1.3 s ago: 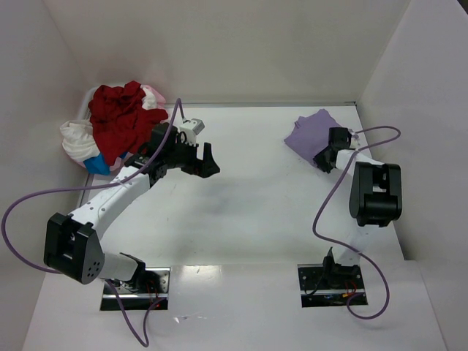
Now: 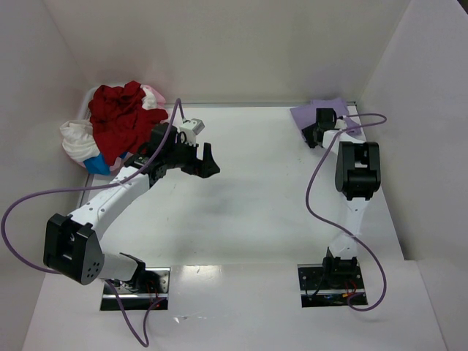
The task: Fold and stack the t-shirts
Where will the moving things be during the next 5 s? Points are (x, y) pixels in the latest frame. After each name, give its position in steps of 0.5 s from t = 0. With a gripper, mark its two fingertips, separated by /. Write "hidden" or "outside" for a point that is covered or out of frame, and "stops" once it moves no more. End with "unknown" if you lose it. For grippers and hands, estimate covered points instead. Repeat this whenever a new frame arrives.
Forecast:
right gripper: (302, 130)/(304, 135) (299, 127)/(305, 139) (313, 106)/(320, 113) (320, 123)/(324, 127) (333, 123)/(336, 127) (332, 126)/(335, 130) (321, 126)/(327, 130) (311, 126)/(319, 131) (302, 124)/(309, 129) (292, 120)/(297, 124) (290, 117)/(293, 120)

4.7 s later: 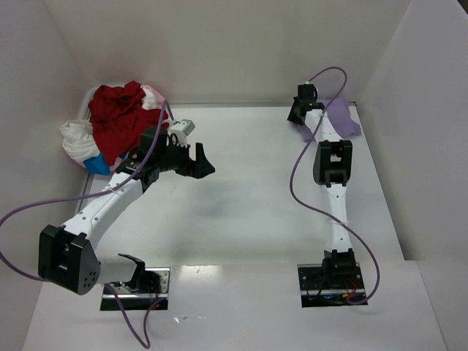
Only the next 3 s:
left gripper: (214, 170)/(200, 143) (214, 170)/(200, 142) (214, 170)/(200, 142) (214, 170)/(200, 141) (215, 168)/(200, 140) (198, 151)/(179, 129) (162, 135)/(150, 101)
right gripper: (288, 118)/(291, 121) (291, 116)/(294, 119) (292, 116)/(295, 118) (290, 113)/(295, 118) (290, 108)/(299, 113) (277, 77)/(289, 84) (269, 112)/(287, 125)

